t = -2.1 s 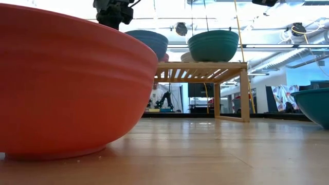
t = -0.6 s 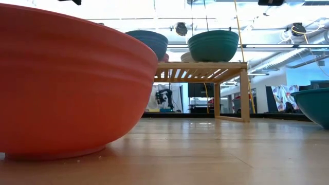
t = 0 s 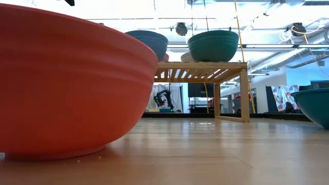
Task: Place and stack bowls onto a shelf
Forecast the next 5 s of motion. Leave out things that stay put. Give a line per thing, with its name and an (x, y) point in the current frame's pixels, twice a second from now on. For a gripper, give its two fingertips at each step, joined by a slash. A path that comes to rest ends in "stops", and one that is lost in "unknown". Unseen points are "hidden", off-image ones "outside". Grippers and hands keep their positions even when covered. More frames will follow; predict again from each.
glossy teal bowl: (327, 108) (327, 108) (327, 108) (327, 107) (327, 106) (327, 108) (324, 108) (321, 108) (318, 108) (318, 79) (305, 38)

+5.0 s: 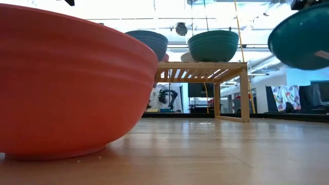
glossy teal bowl: (305, 38) (282, 12) (250, 1) (228, 8) (217, 16) (216, 17) (217, 19) (219, 31) (221, 36) stops
green ribbed bowl: (213, 46) (213, 46) (213, 46) (213, 46) (213, 46) (213, 46) (214, 46) (218, 45) stops
robot's right gripper: outside outside outside outside (228, 3)/(228, 3) (228, 5)/(227, 5) (228, 1)/(228, 1) (236, 21)/(235, 21) (236, 23)/(235, 23) (234, 22)/(232, 23) (233, 22)/(232, 23)

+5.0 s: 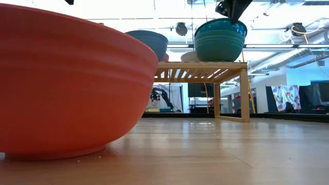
robot's right gripper: (233, 22)/(232, 23) (231, 19)/(229, 20) (229, 20)/(227, 21) (226, 19)/(225, 20) (225, 16)/(224, 17) (224, 17)/(223, 18) (225, 14)/(224, 15) (222, 10)/(218, 14) (220, 1)/(217, 4) (223, 1)/(223, 1) (228, 14)/(228, 14)

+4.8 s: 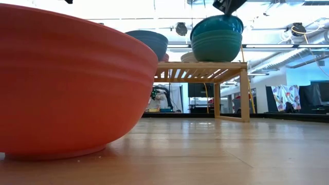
glossy teal bowl: (217, 34) (217, 36) (217, 39) stops
robot's left gripper: outside outside outside outside outside outside (80, 5)/outside (108, 3)/outside (95, 22)/(93, 13) (89, 60)/(89, 54) (100, 66)/(101, 61)
robot's right gripper: (227, 13)/(227, 13) (228, 12)/(228, 12) outside outside outside outside outside outside outside stops

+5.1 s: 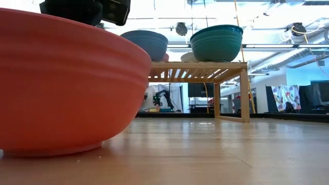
red bowl: (56, 83) (57, 84) (57, 84) (55, 82) (53, 82) (53, 82) (56, 80) (49, 79) (36, 59) (54, 18) (92, 0)
robot's left gripper: (101, 67)/(102, 61) (98, 50)/(97, 44) (79, 55)/(76, 49) (76, 71)/(73, 66) (80, 72)/(77, 68) (78, 75)/(76, 70) (77, 90)/(74, 86) (81, 90)/(79, 87) (76, 89)/(76, 88) (74, 28)/(74, 28) outside

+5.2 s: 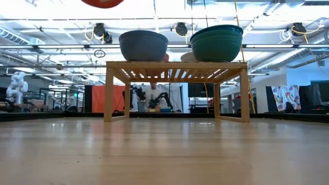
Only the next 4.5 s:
red bowl: (102, 0) (129, 0) (136, 6) (136, 15) (134, 25) (136, 34) (141, 31) (143, 27) (143, 23) (143, 25)
robot's left gripper: outside (117, 1)/(117, 1) (128, 15)/(128, 15) (128, 26)/(128, 26) (125, 35)/(125, 35) (124, 36)/(126, 35) (131, 33)/(133, 32) (132, 31)/(133, 29) stops

